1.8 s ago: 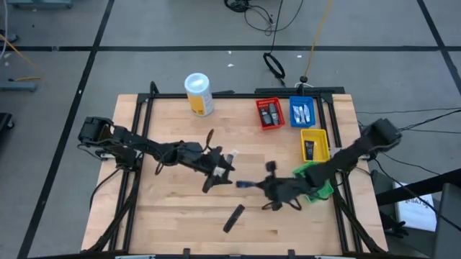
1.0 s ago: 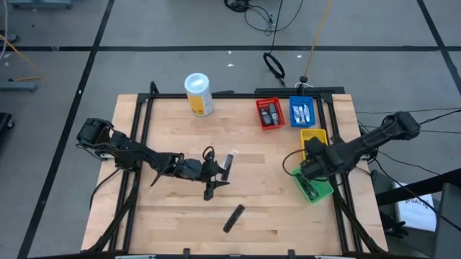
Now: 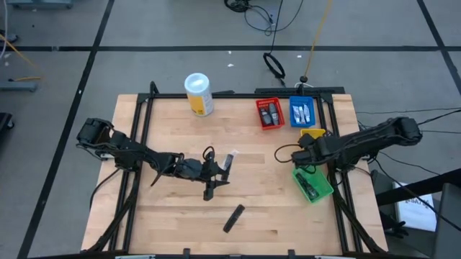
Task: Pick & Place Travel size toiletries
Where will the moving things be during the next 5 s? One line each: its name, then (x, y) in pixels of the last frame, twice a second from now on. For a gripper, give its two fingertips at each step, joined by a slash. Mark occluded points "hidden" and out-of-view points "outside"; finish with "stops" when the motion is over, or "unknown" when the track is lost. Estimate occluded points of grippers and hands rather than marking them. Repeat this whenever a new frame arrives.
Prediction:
grey tube with white cap: (228, 165) (228, 165) (228, 165) (228, 165) (228, 168) (232, 174) (238, 182) (242, 186) stops
robot's left gripper: (230, 175)/(230, 183) (230, 170)/(231, 178) (225, 158)/(230, 169) (227, 164)/(230, 172) (228, 171)/(228, 171) (229, 182)/(229, 183) (223, 185)/(222, 193) (254, 181)/(254, 182) (245, 175)/(245, 176) (236, 183)/(236, 183) (244, 178)/(244, 178)
robot's right gripper: (310, 147)/(315, 143) (270, 160)/(273, 153) (252, 188)/(252, 183) (253, 188)/(252, 184) (255, 189)/(254, 184) (255, 189)/(255, 184) (255, 188)/(255, 184) (259, 187)/(259, 183) (250, 198)/(249, 189) (250, 188)/(250, 179) (252, 188)/(251, 181)

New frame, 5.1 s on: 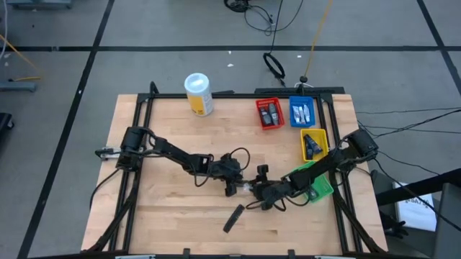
grey tube with white cap: (243, 184) (249, 182) (249, 184) (249, 185) hidden hidden hidden hidden hidden (307, 181) (310, 183)
robot's left gripper: (243, 178)/(243, 178) (243, 183)/(243, 183) (244, 182)/(244, 183) (239, 170)/(239, 170) (236, 170)/(236, 170) (236, 170)/(236, 170) (236, 175)/(236, 176) (235, 198)/(235, 198) (237, 193)/(237, 194) (246, 192)/(246, 193) (261, 182)/(261, 182)
robot's right gripper: (251, 187)/(251, 180) (251, 179)/(250, 173) (250, 181)/(249, 176) (269, 185)/(269, 185) (324, 182)/(324, 182) (316, 188)/(317, 186) (291, 191)/(295, 183) (279, 192)/(281, 186) (320, 190)/(320, 189) (323, 188)/(325, 185) (318, 193)/(325, 187)

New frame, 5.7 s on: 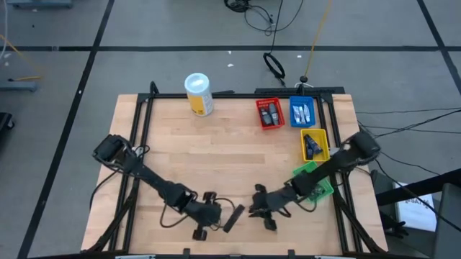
slim black tube: (233, 218) (233, 218) (233, 218) (237, 202) (244, 175) (247, 165) (249, 166) stops
robot's left gripper: (219, 222)/(219, 222) (224, 213)/(224, 213) (233, 220)/(233, 220) (251, 184)/(251, 184) (245, 172)/(245, 172) (244, 166)/(244, 166) (250, 165)/(250, 165) (248, 157)/(248, 157) (244, 168)/(245, 168) (246, 173)/(246, 174) (248, 174)/(248, 174)
robot's right gripper: (250, 218)/(249, 215) (238, 193)/(238, 193) (249, 200)/(249, 200) (259, 212)/(259, 212) (256, 187)/(257, 184) (252, 178)/(252, 169) (252, 183)/(252, 175) (247, 176)/(247, 176) (261, 176)/(261, 176) (253, 175)/(254, 168) (252, 177)/(252, 168)

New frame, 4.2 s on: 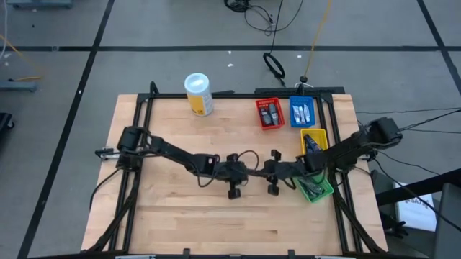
robot's left gripper: (248, 177)/(248, 177) (246, 173)/(246, 173) (248, 177)/(248, 177) (251, 163)/(251, 163) (250, 166)/(250, 166) (249, 169)/(249, 169) (249, 169)/(249, 169) (249, 169)/(249, 170) (248, 169)/(248, 169) (246, 178)/(246, 178) (251, 173)/(251, 173)
robot's right gripper: (257, 175)/(258, 173) (250, 177)/(251, 169) (255, 177)/(255, 168) (256, 179)/(254, 170) (255, 173)/(254, 165) (256, 167)/(255, 160) (254, 165)/(254, 158) (256, 167)/(255, 160) (254, 165)/(257, 158) (257, 180)/(256, 173) (252, 180)/(252, 175)

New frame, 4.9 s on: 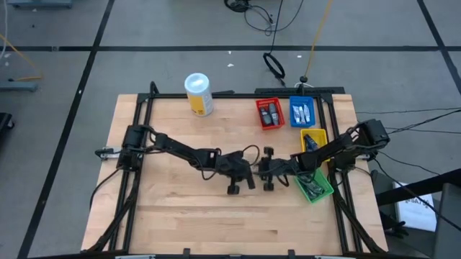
slim black tube: (249, 176) (245, 181) (242, 186) (240, 190) (242, 192) (243, 194) (243, 196) (244, 189) stops
robot's left gripper: (250, 178)/(250, 178) (249, 164)/(249, 164) (240, 174)/(240, 175) (243, 176)/(243, 177) (233, 187)/(233, 187) (238, 186)/(238, 186) (245, 184)/(245, 185) (243, 181)/(243, 181) (242, 183)/(242, 183) stops
robot's right gripper: (251, 170)/(251, 165) (249, 189)/(249, 184) (257, 183)/(257, 178) (249, 200)/(247, 191) (245, 198)/(245, 192) (251, 201)/(249, 193) (246, 205)/(244, 195) (247, 199)/(245, 189) (248, 188)/(244, 180) (248, 184)/(245, 176) (248, 184)/(245, 175)

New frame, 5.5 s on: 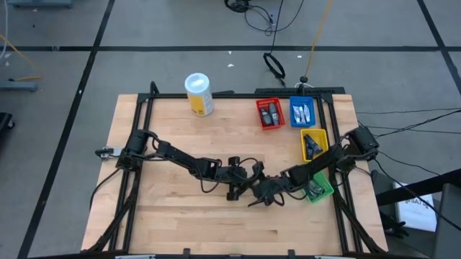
slim black tube: (243, 187) (246, 177) (251, 182) (250, 182) (249, 181) (249, 179) (249, 175) (248, 173) stops
robot's left gripper: (242, 184)/(242, 184) (242, 183)/(242, 183) (241, 182)/(241, 182) (244, 176)/(244, 177) (247, 181)/(247, 181) (246, 179)/(246, 179) (246, 172)/(246, 172) (248, 166)/(248, 166) (246, 170)/(246, 170) stops
robot's right gripper: (248, 183)/(246, 177) (247, 179)/(246, 173) (260, 179)/(259, 171) (248, 195)/(247, 186) (250, 190)/(249, 180) (250, 187)/(248, 178) (249, 183)/(248, 175) (249, 180)/(248, 172) (250, 176)/(248, 168) (250, 170)/(249, 163) (250, 169)/(249, 162)

